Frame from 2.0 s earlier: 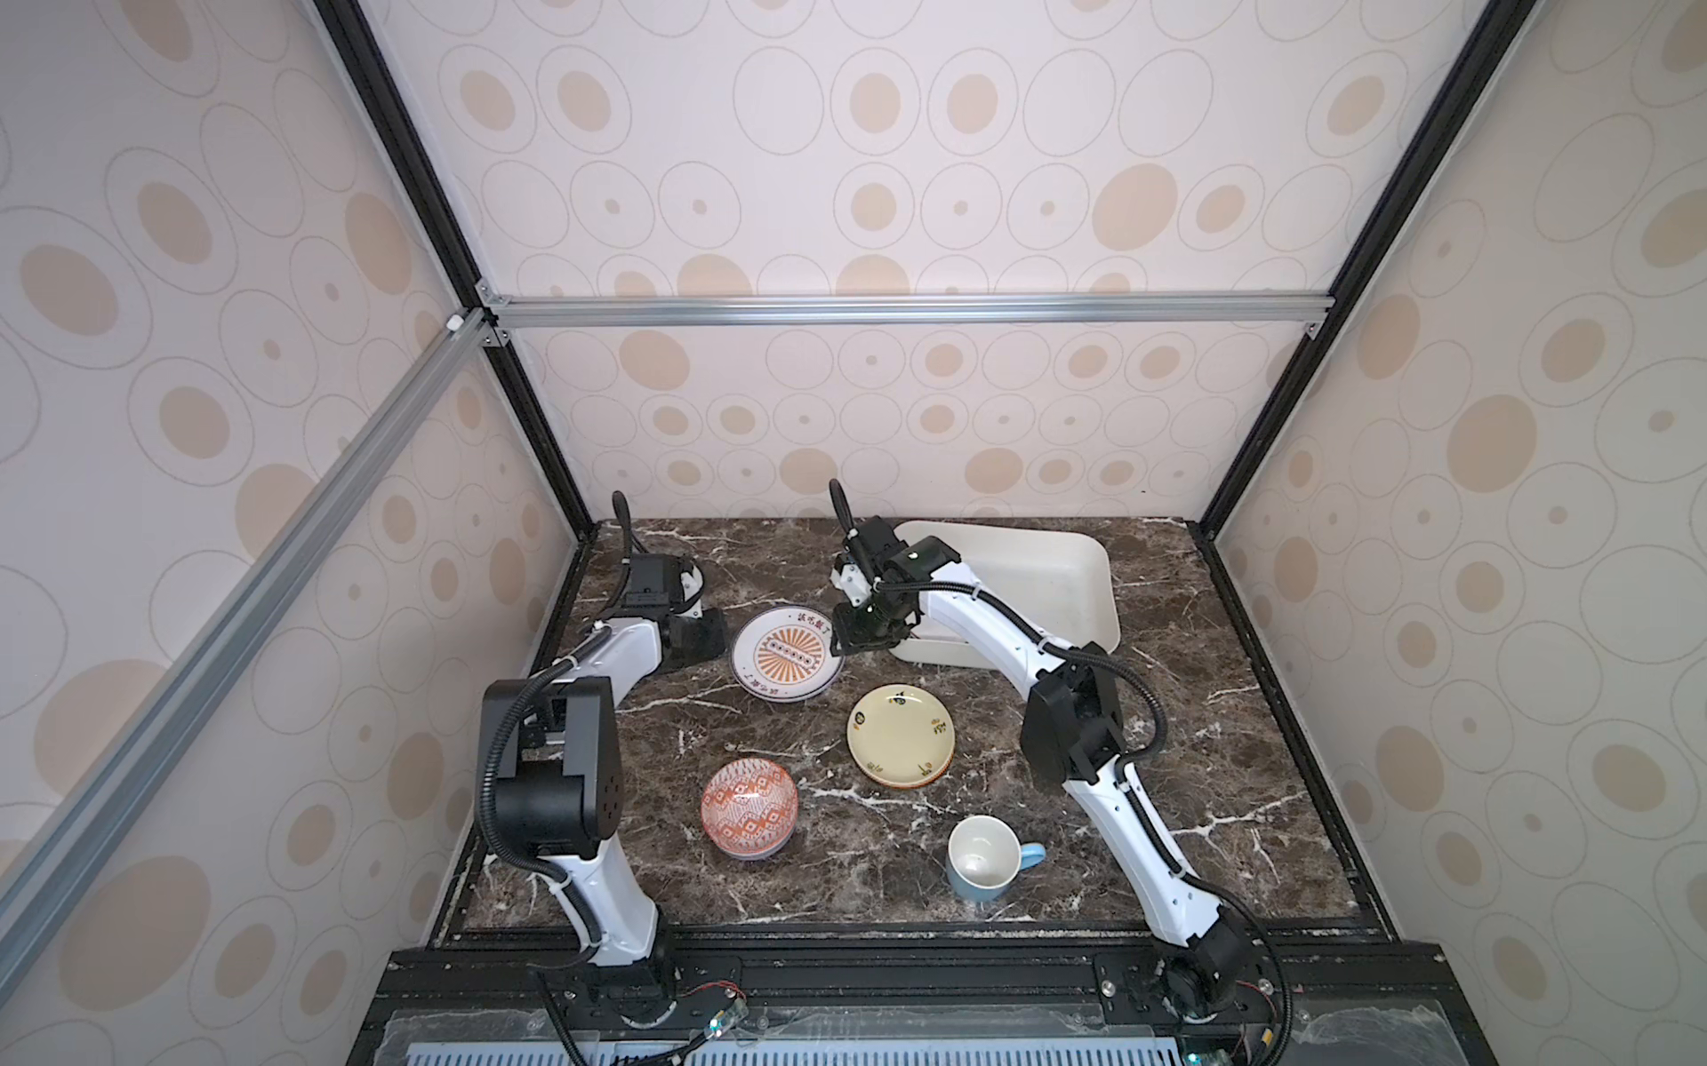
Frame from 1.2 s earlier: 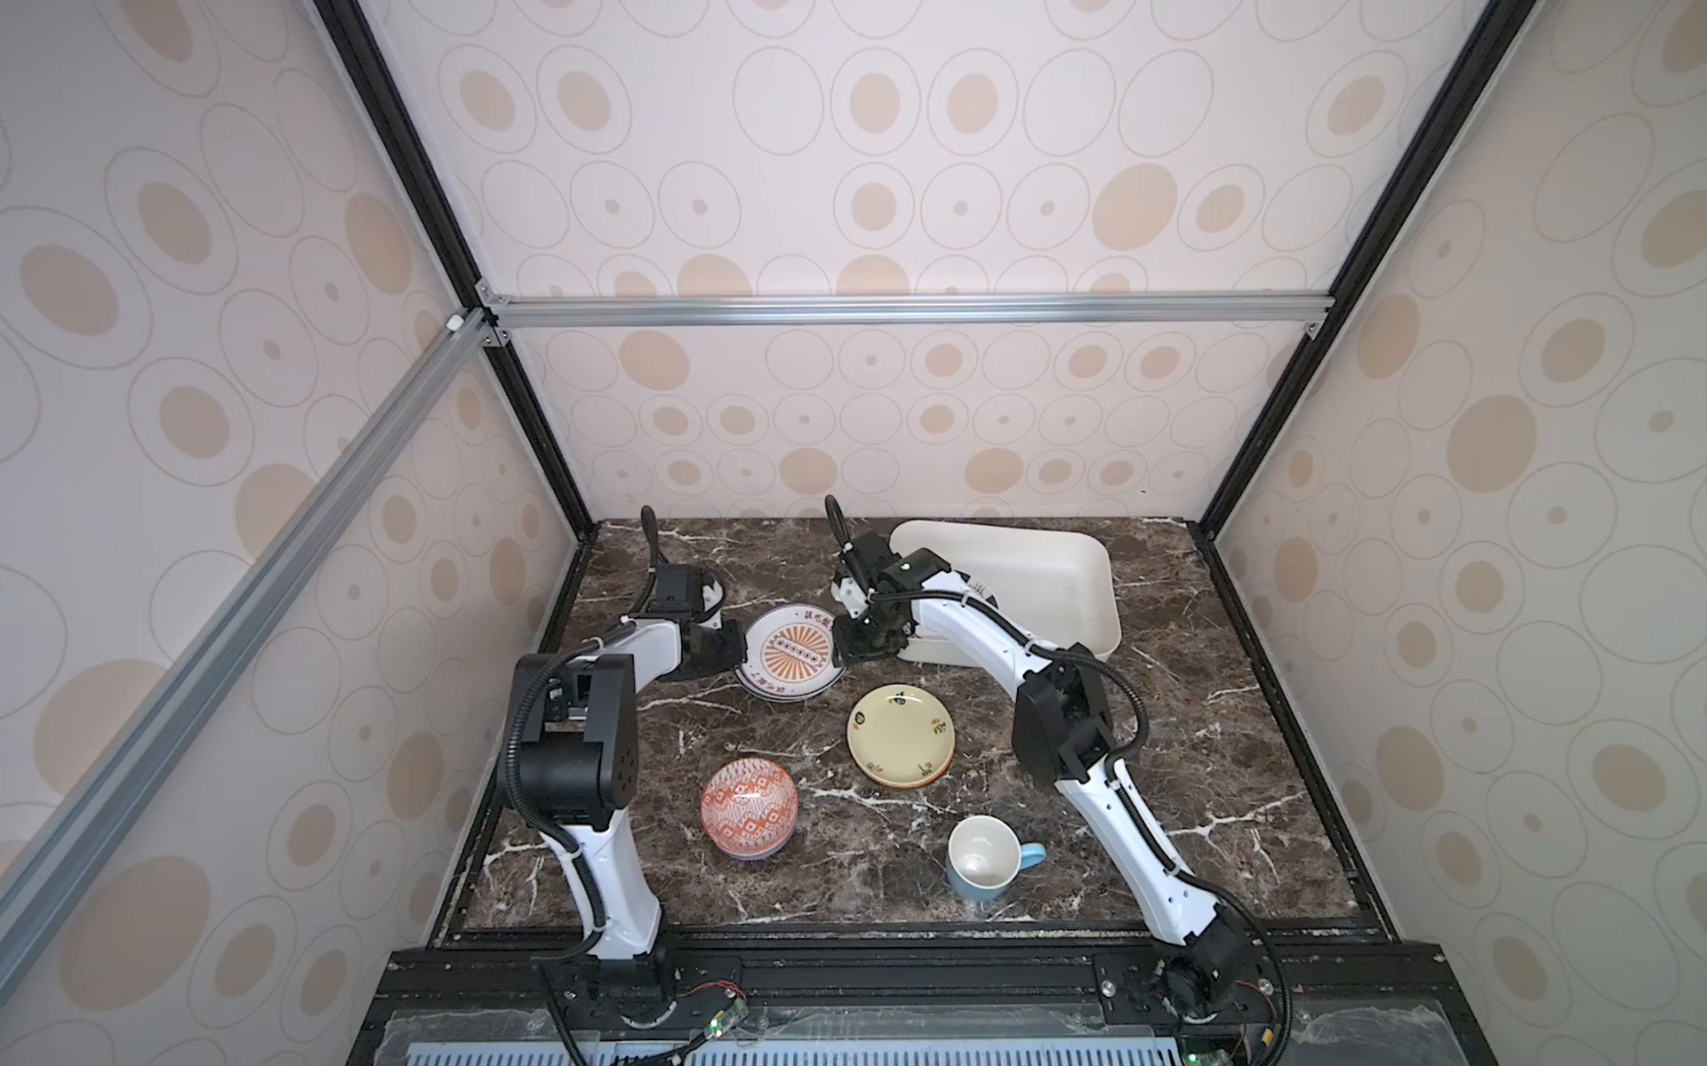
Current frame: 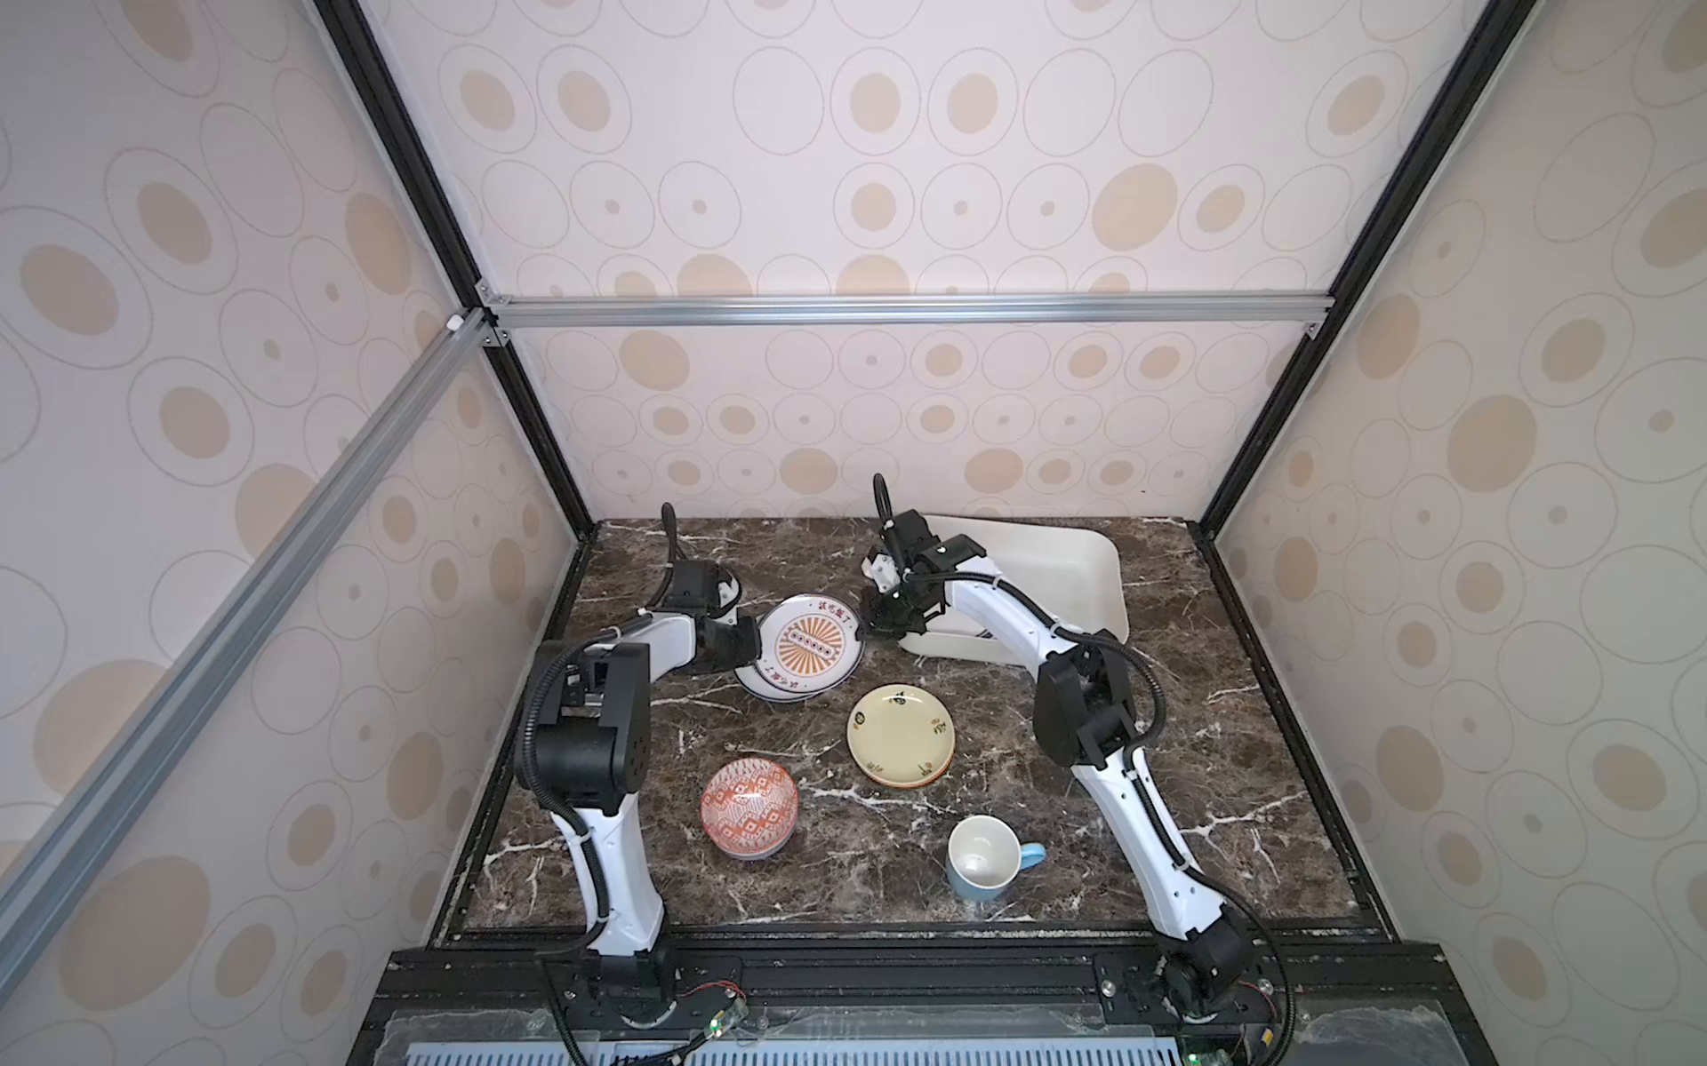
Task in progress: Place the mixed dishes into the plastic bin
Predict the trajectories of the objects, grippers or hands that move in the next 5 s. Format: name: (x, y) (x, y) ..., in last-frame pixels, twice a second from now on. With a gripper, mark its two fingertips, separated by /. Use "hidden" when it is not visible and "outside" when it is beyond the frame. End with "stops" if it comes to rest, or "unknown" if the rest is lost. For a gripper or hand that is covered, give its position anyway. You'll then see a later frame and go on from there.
white plate with orange sunburst: (808, 642) (799, 644) (805, 629) (840, 583) (928, 572) (955, 590) (962, 594) (955, 598) stops
robot's left gripper: (755, 653)/(763, 651) (731, 647)/(755, 640) (685, 586)/(717, 576) (685, 596)/(718, 586) (720, 592)/(754, 581) (782, 557)/(818, 551) (782, 560)/(816, 553) (784, 557)/(818, 550) (785, 565)/(819, 559) (779, 588)/(812, 582) (712, 630)/(746, 621)
robot's right gripper: (857, 638)/(860, 638) (848, 630)/(850, 631) (857, 617)/(858, 618) (885, 583)/(886, 584) (992, 562)/(993, 562) (1004, 589)/(1006, 590) (1013, 593)/(1014, 593) (999, 603)/(1006, 607) (979, 602)/(1003, 611) (992, 609)/(1019, 614) (856, 619)/(883, 618)

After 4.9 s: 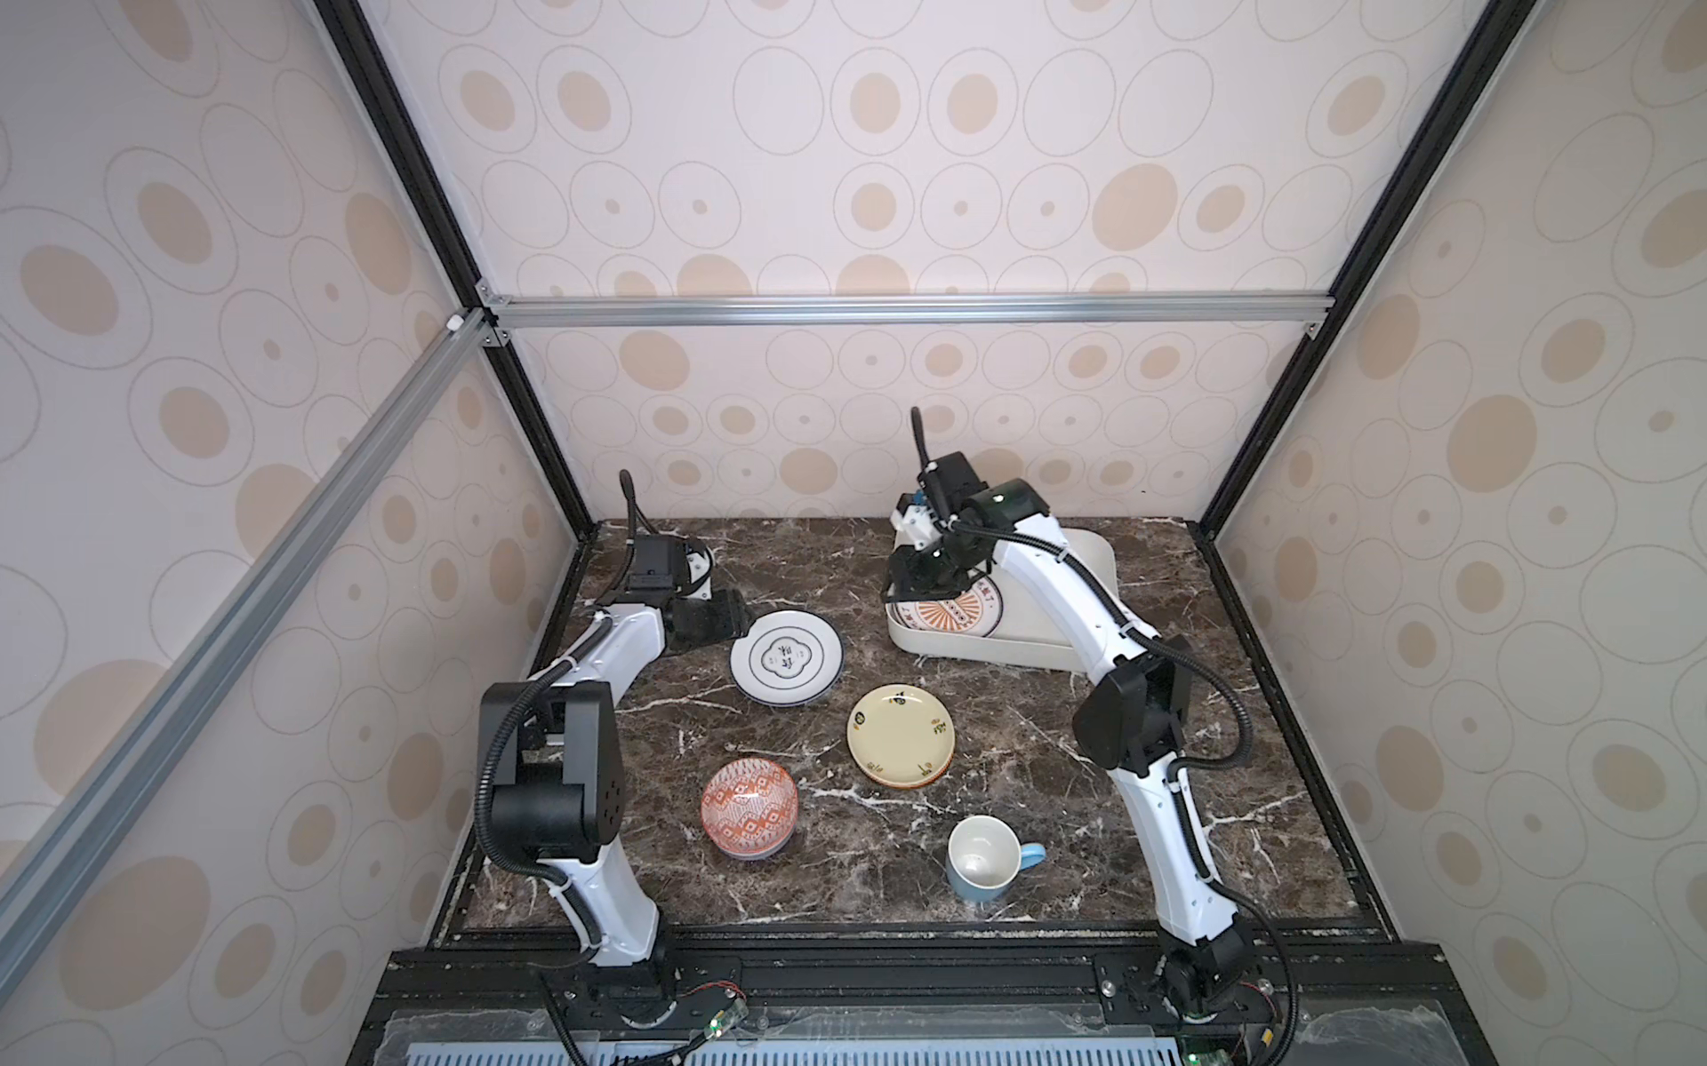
white plate with black rings: (784, 656) (784, 656) (786, 656) (788, 656) (789, 655) (788, 652) (794, 639) (812, 610) (830, 582) (896, 538) (968, 552)
robot's left gripper: (720, 627)/(755, 618) (710, 638)/(743, 630) (714, 651)/(741, 643) (724, 654)/(740, 649) (741, 651)/(748, 649) (742, 654)/(755, 651) (719, 656)/(750, 645) (701, 630)/(737, 617) (687, 593)/(729, 577) (709, 557)/(748, 543) (821, 537)/(860, 532)
robot's right gripper: (882, 599)/(910, 598) (830, 659)/(856, 657) (827, 663)/(852, 662) (825, 667)/(849, 665) (830, 661)/(848, 661) (841, 647)/(846, 648) (833, 646)/(835, 647) (843, 637)/(845, 637) (866, 600)/(867, 601) (956, 528)/(958, 529) (1020, 568)/(1022, 569)

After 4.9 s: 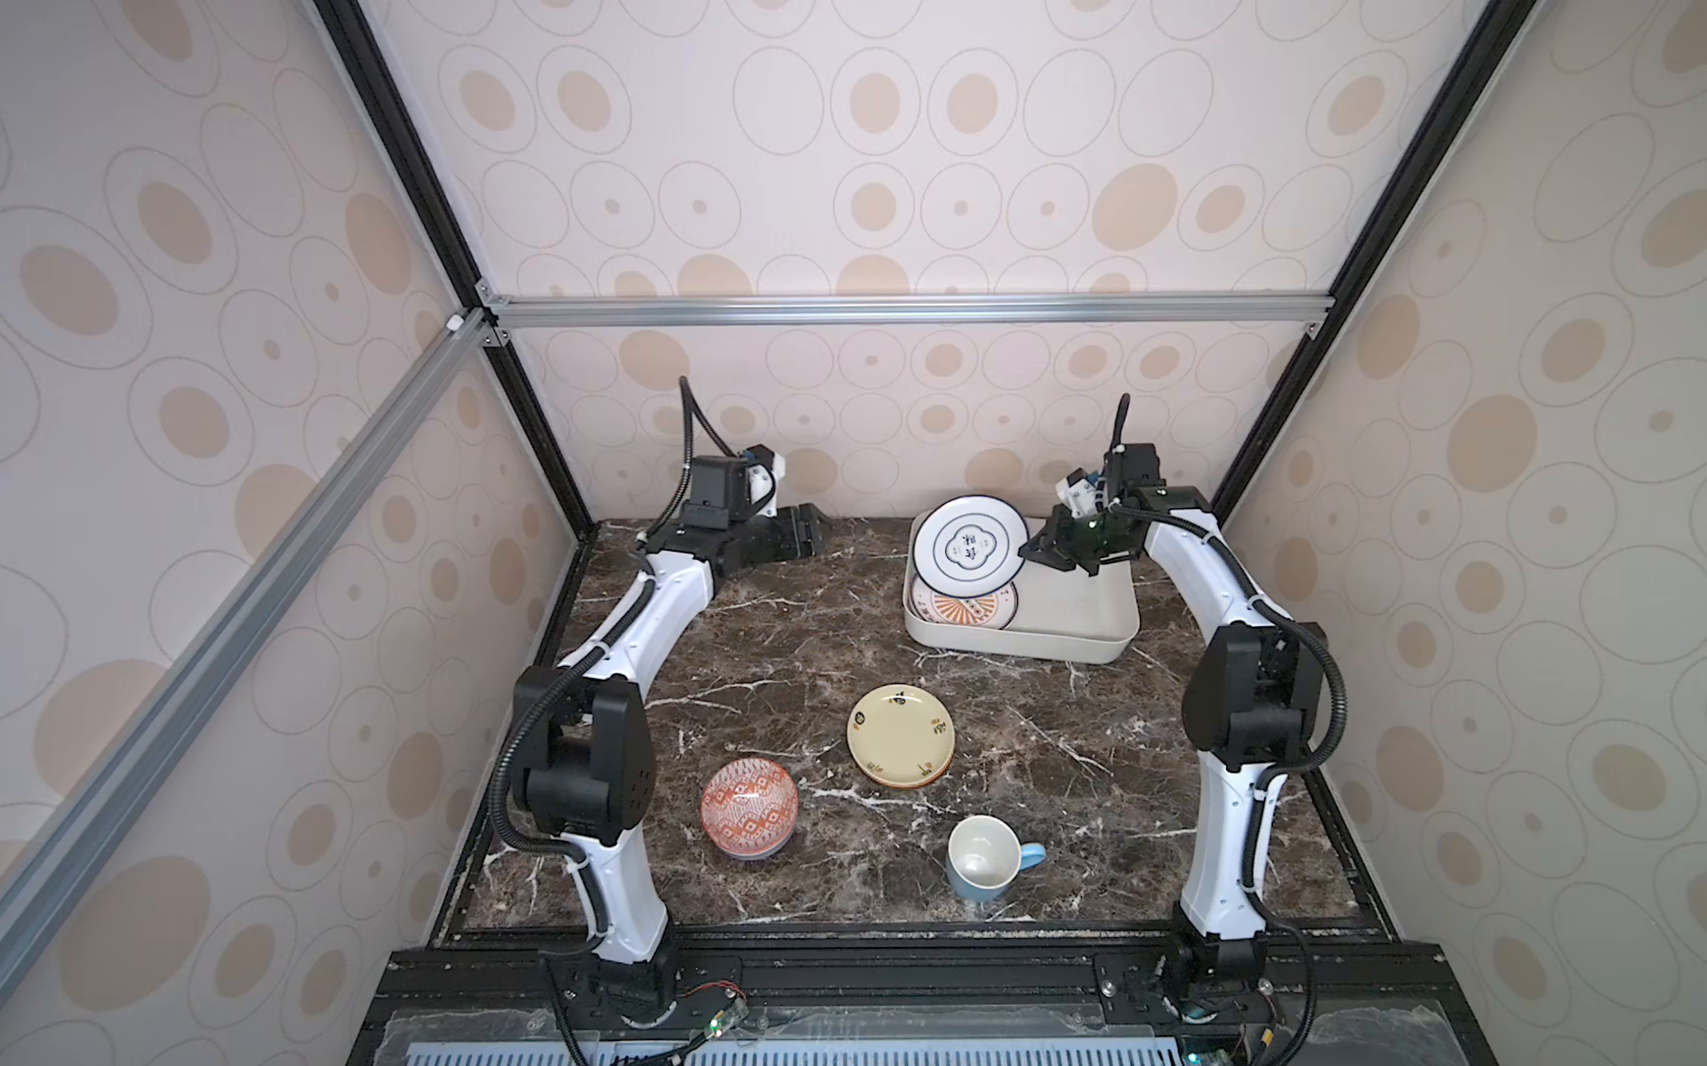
white plate with black rings: (968, 546) (965, 573) (964, 584) (963, 594) (963, 594) (963, 594) (962, 596) (956, 606) (925, 614) (885, 621) (874, 621)
white plastic bin: (1021, 586) (1021, 586) (1021, 586) (1021, 586) (1021, 586) (1021, 586) (1020, 590) (1012, 606) (981, 609) (940, 613) (929, 611)
robot's left gripper: (797, 534)/(837, 528) (871, 550)/(910, 547) (873, 544)/(911, 541) (877, 551)/(915, 547) (886, 545)/(924, 545) (889, 584)/(921, 587) (896, 584)/(910, 586) (894, 588)/(896, 588) (858, 601)/(860, 602) (808, 622)/(810, 622) (795, 618)/(797, 618)
robot's right gripper: (1020, 553)/(1021, 554) (1017, 579)/(1019, 580) (1008, 593)/(1017, 599) (1010, 600)/(1027, 609) (1029, 591)/(1055, 602) (1057, 598)/(1093, 608) (1061, 612)/(1098, 622) (1048, 614)/(1085, 623) (1023, 611)/(1060, 616) (975, 618)/(1010, 620) (946, 645)/(980, 644)

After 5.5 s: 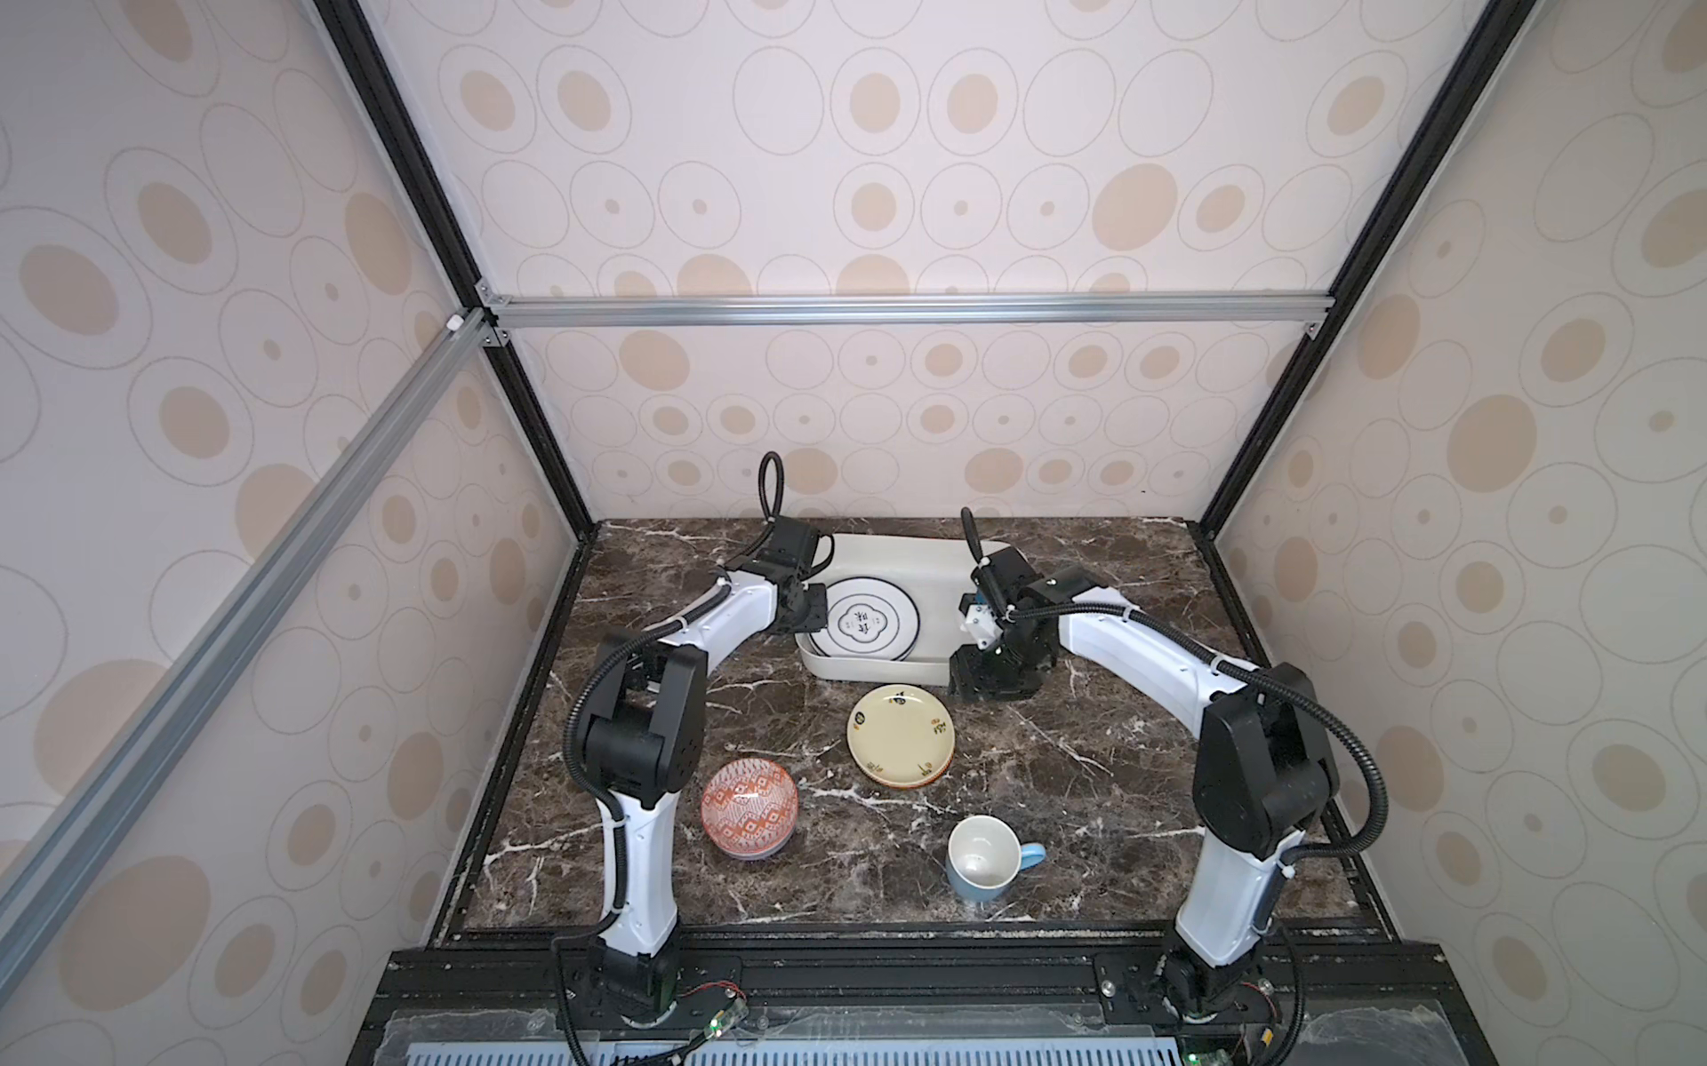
robot's left gripper: (791, 617)/(811, 615) (786, 596)/(820, 595) (823, 679)/(853, 683) (818, 678)/(867, 686) (810, 657)/(869, 668) (816, 665)/(874, 675) (819, 664)/(876, 675) (822, 660)/(878, 673) (823, 653)/(878, 666) (817, 649)/(870, 661) (805, 644)/(858, 655)
robot's right gripper: (950, 703)/(985, 701) (938, 723)/(968, 721) (936, 730)/(956, 730) (941, 731)/(948, 731) (956, 734)/(961, 733) (961, 731)/(966, 731) (953, 736)/(962, 735) (961, 735)/(970, 733) (966, 731)/(974, 729) (970, 727)/(973, 726) (958, 717)/(959, 717)

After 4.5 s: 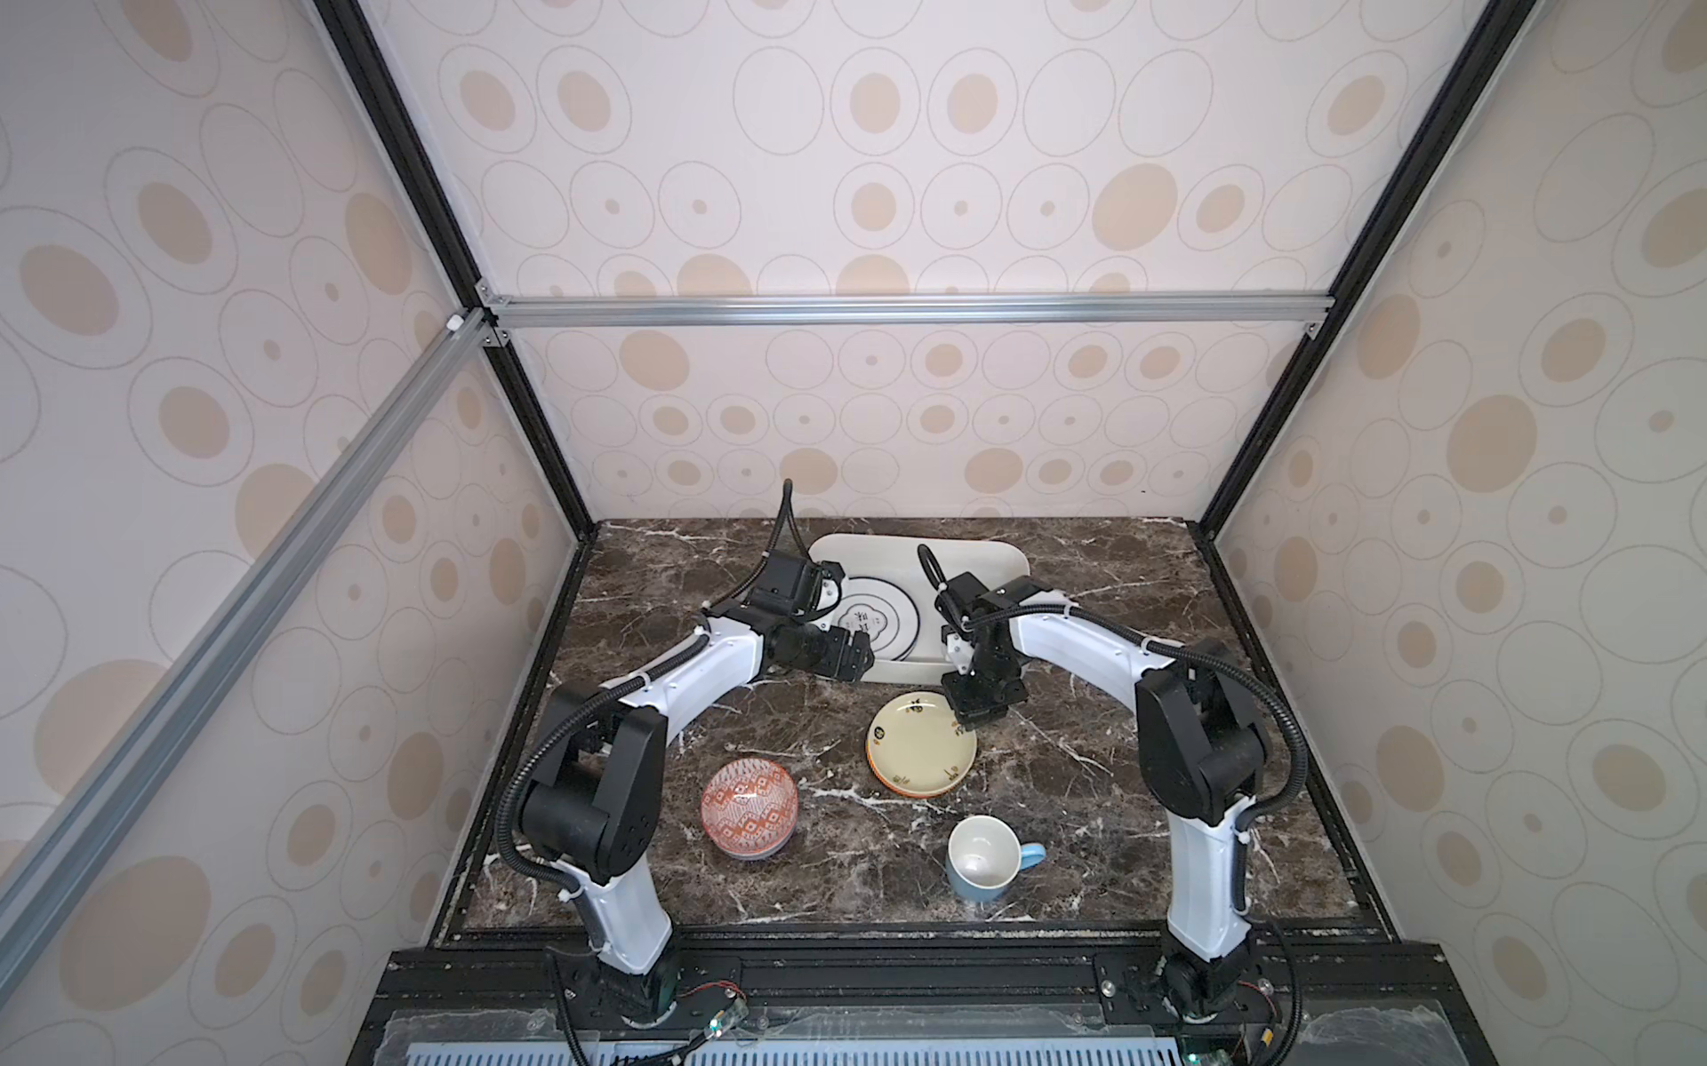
cream patterned plate: (920, 744) (911, 738) (896, 738) (881, 696) (859, 618) (862, 607) (862, 616) stops
robot's left gripper: (816, 648)/(870, 660) (803, 644)/(856, 654) (785, 633)/(839, 642) (761, 623)/(821, 629) (734, 561)/(798, 565) (729, 550)/(792, 552) (739, 551)/(799, 552) (739, 562)/(799, 558) (783, 609)/(846, 608) (768, 635)/(833, 638) (761, 662)/(825, 667)
robot's right gripper: (970, 727)/(973, 726) (956, 718)/(958, 718) (944, 718)/(945, 718) (929, 693)/(930, 693) (909, 610)/(910, 610) (911, 601)/(912, 601) (901, 610)/(915, 614) (922, 623)/(940, 625) (962, 720)/(981, 719) (948, 754)/(969, 752) (954, 752)/(960, 751)

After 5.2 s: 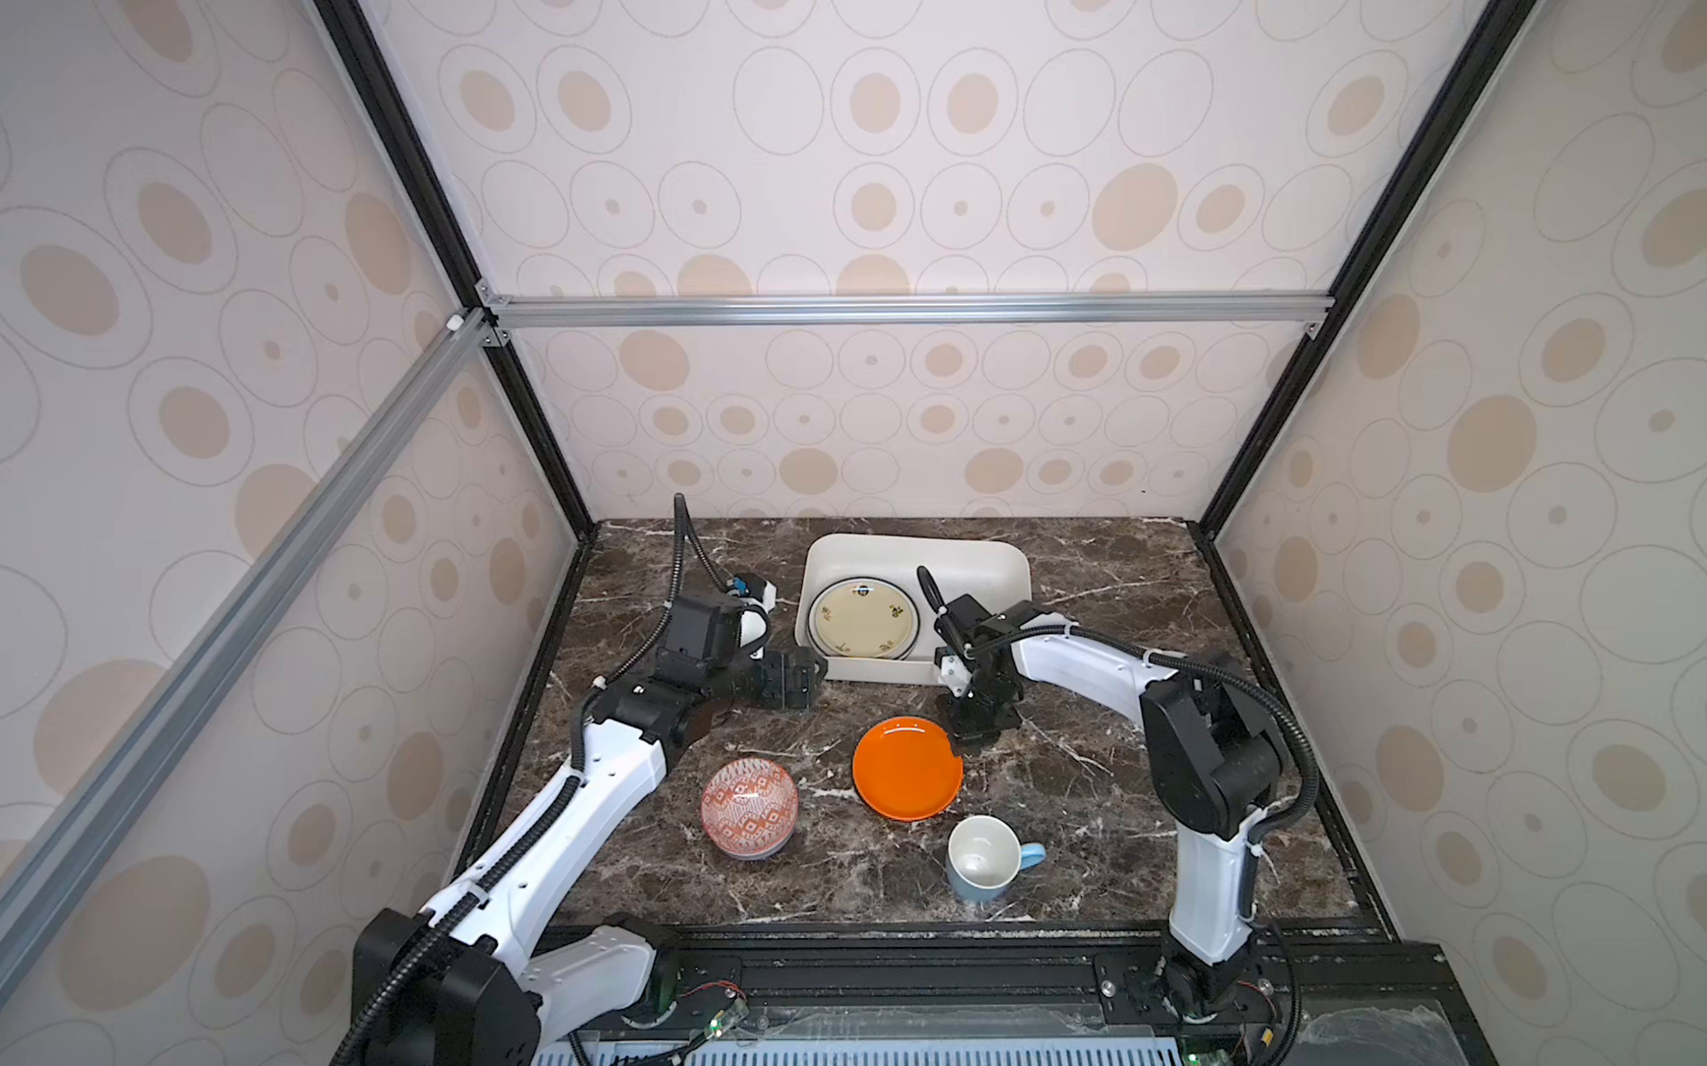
orange plate: (907, 768) (901, 754) (900, 747) (894, 737) (878, 695) (865, 637) (862, 609) stops
robot's left gripper: (759, 662)/(824, 666) (758, 662)/(823, 667) (759, 656)/(824, 661) (748, 628)/(814, 633) (716, 591)/(785, 595) (717, 556)/(785, 559) (725, 533)/(791, 536) (727, 535)/(793, 538) (728, 556)/(793, 559) (737, 634)/(798, 634) (729, 667)/(793, 666)
robot's right gripper: (958, 751)/(960, 751) (952, 733)/(952, 733) (949, 727)/(950, 727) (945, 718)/(946, 718) (932, 680)/(933, 680) (913, 612)/(914, 612) (909, 596)/(910, 596) (903, 608)/(910, 610) (917, 616)/(932, 619) (931, 704)/(949, 704) (932, 742)/(950, 742)

